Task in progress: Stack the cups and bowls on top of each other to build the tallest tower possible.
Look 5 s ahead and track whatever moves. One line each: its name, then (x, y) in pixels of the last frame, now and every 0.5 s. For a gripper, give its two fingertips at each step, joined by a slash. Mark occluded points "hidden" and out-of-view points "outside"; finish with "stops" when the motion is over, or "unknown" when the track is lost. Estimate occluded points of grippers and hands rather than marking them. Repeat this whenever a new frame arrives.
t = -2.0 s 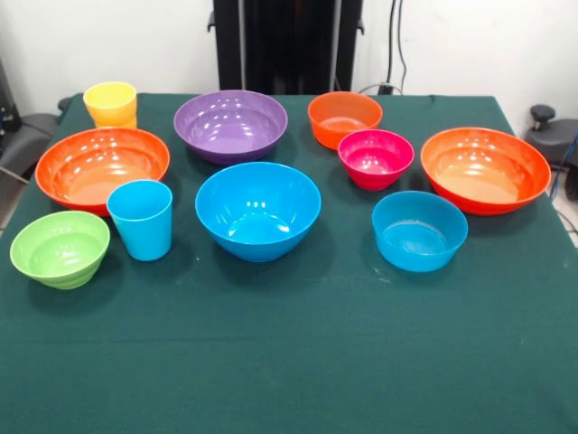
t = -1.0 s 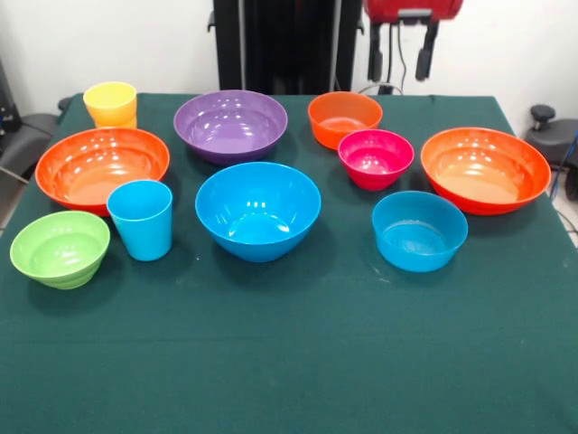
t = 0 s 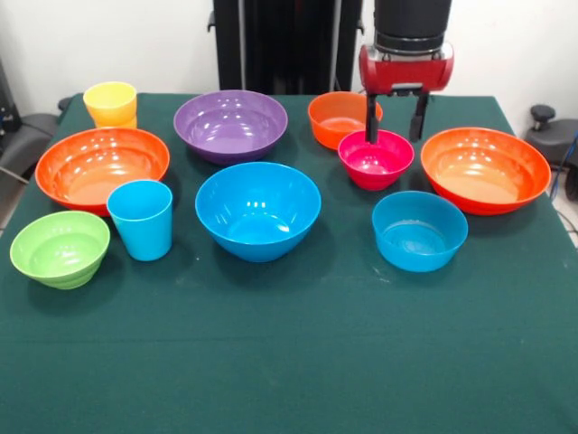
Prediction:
gripper: (413, 140)/(381, 141) (395, 153)/(364, 156) (379, 159)/(347, 162) (390, 158)/(358, 162) (395, 151)/(362, 155) (453, 139)/(422, 144) (475, 138)/(445, 143) (437, 153)/(406, 157) (417, 164)/(385, 167) (407, 177)/(376, 180) (408, 162)/(376, 164)

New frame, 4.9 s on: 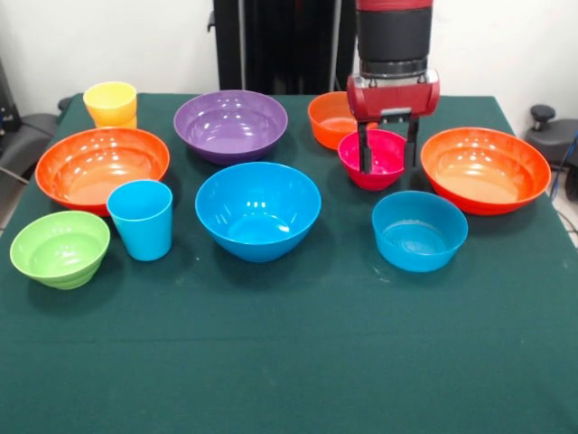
gripper: (409, 167)/(376, 170) (400, 133)/(365, 136) (399, 102)/(364, 105) (396, 94)/(363, 97) (393, 115)/(362, 118) (386, 124)/(357, 128) (375, 124)/(347, 128) (373, 123)/(345, 127) (382, 121)/(354, 125) (385, 126)/(357, 130) (382, 142)/(355, 146)

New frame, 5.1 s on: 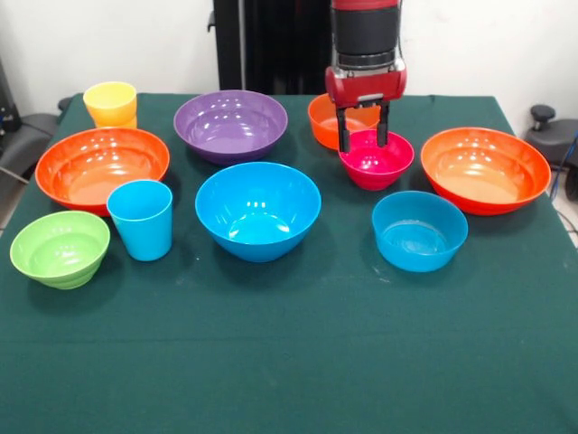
small pink bowl: (376, 159) (367, 158) (356, 155) (366, 162) (372, 165) (372, 165) (372, 165) (372, 165) (372, 165) (374, 166) (377, 166)
gripper: (382, 144)/(355, 149) (377, 155)/(351, 160) (367, 162)/(341, 166) (376, 157)/(350, 161) (381, 153)/(353, 156) (374, 148)/(345, 151) (356, 142)/(326, 144) (359, 148)/(330, 151) (364, 150)/(336, 153) (367, 155)/(340, 159) (371, 160)/(345, 164)

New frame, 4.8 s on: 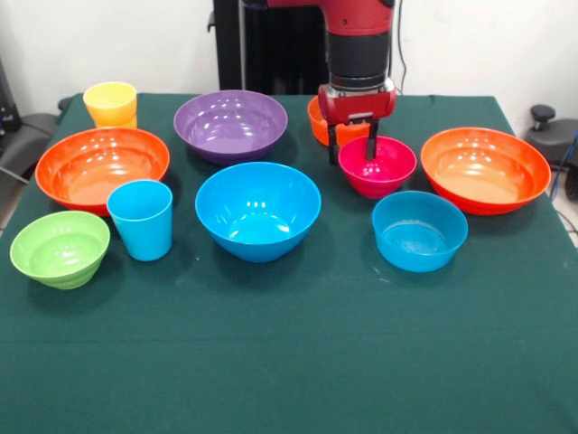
small pink bowl: (377, 166) (377, 164) (378, 163) (383, 159) (385, 156) (383, 141) (380, 96) (352, 74) (314, 79) (319, 102) (314, 119)
gripper: (370, 158)/(344, 162) (370, 160)/(345, 164) (371, 161)/(345, 165) (361, 161)/(354, 162) (361, 159)/(356, 160) (355, 146)/(355, 146) (351, 85)/(351, 85) (322, 65)/(322, 65) (282, 71)/(282, 71) (286, 94)/(286, 94) (288, 117)/(288, 117)

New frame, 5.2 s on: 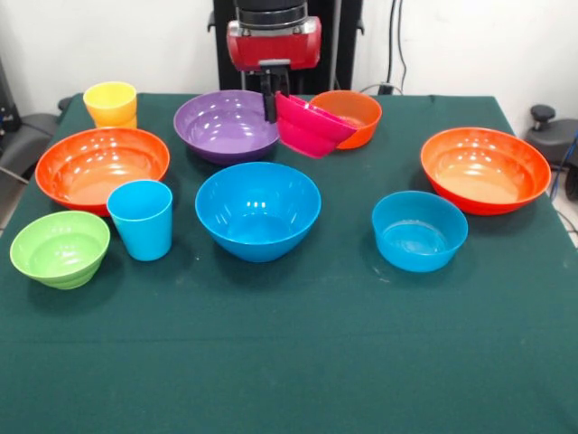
small pink bowl: (312, 126) (274, 108) (238, 198) (240, 212) (240, 217) stops
large blue bowl: (258, 211) (258, 211) (249, 209) (247, 211) stops
gripper: (281, 121)/(281, 121) (241, 101)/(241, 101) (264, 93)/(227, 95) (290, 94)/(254, 97) (321, 105)/(285, 107) (376, 129)/(343, 131) (360, 141)/(329, 142) (339, 138)/(309, 137) (349, 119)/(316, 116) (351, 109)/(317, 105) (371, 109)/(338, 105)

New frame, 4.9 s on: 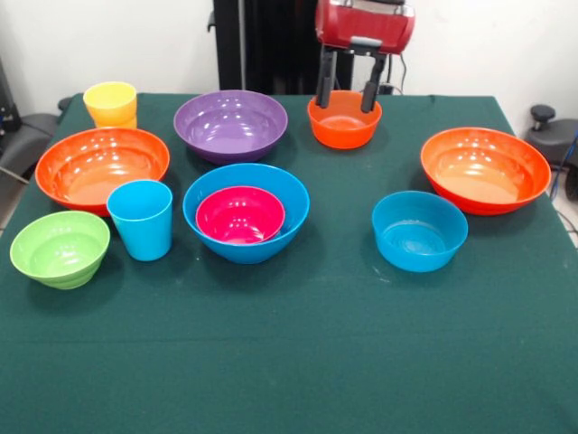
gripper: (365, 110)/(332, 106) (379, 110)/(347, 106) (373, 115)/(341, 109) (383, 109)/(353, 100) (398, 103)/(368, 91) (385, 93)/(355, 80) (422, 101)/(385, 93) (477, 127)/(434, 124) (501, 139)/(459, 139) (470, 174)/(434, 174) (460, 186)/(426, 186)

